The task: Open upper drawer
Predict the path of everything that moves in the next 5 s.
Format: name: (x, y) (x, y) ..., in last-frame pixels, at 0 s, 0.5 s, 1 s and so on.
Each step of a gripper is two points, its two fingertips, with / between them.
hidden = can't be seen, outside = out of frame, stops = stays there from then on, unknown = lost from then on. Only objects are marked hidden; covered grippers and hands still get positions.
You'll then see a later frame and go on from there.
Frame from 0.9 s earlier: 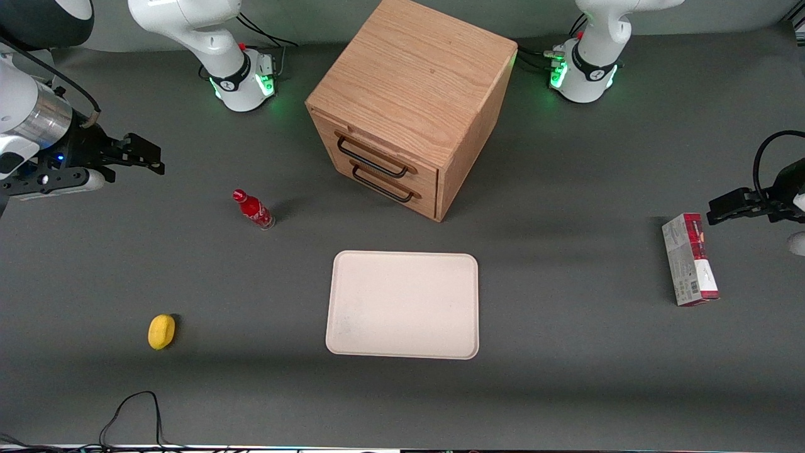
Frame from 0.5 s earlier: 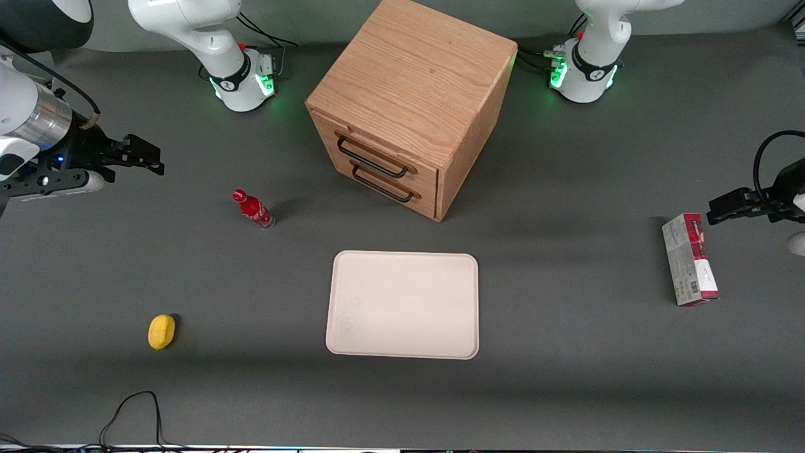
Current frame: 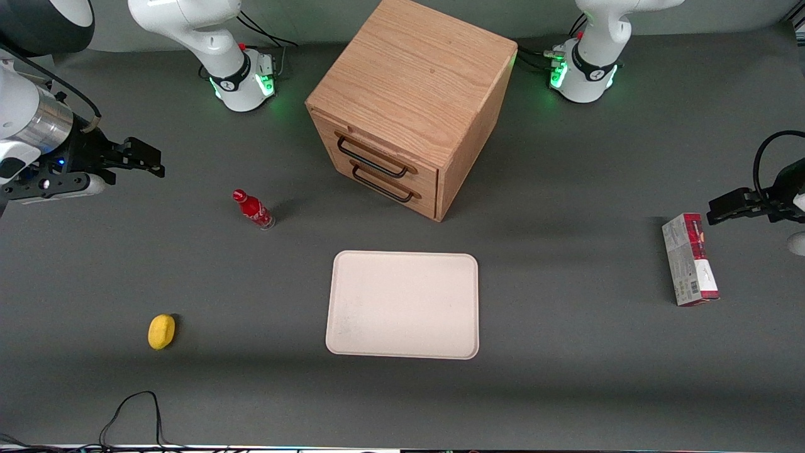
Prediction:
wooden upper drawer with black handle: (401, 109) (401, 109) (401, 109) (401, 109) (401, 109) (401, 109) (401, 109) (401, 109) (398, 115) (391, 127) (384, 140)
gripper: (116, 180)/(161, 173) (161, 191)/(206, 178) (232, 207)/(275, 187) (283, 205)/(316, 174) (326, 193)/(351, 159) (343, 195)/(366, 161) (353, 194)/(375, 160) (352, 195)/(373, 162) (348, 200)/(369, 168) (334, 214)/(357, 182) (331, 228)/(355, 196)

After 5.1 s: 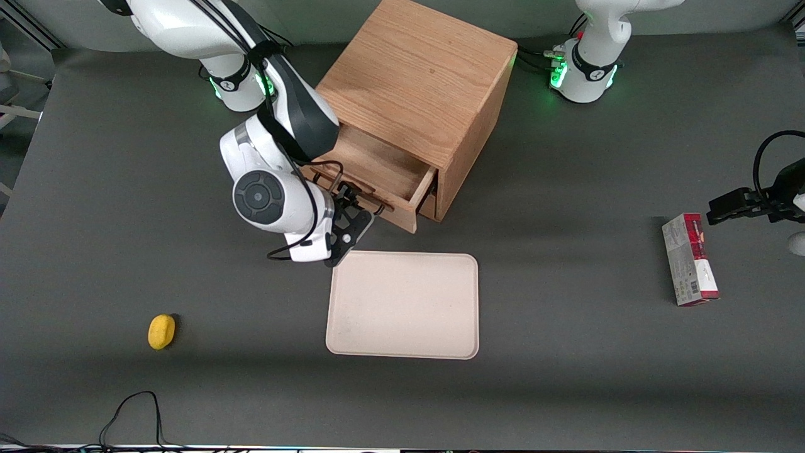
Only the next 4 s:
wooden upper drawer with black handle: (382, 142) (372, 158) (363, 174) (355, 187) (351, 194) (349, 198) stops
gripper: (329, 233)/(354, 201) (311, 251)/(337, 221) (301, 266)/(328, 237) (287, 280)/(316, 252) (276, 294)/(306, 267) (274, 296)/(304, 269) (255, 299)/(289, 270) (204, 272)/(241, 244) (157, 214)/(197, 197)

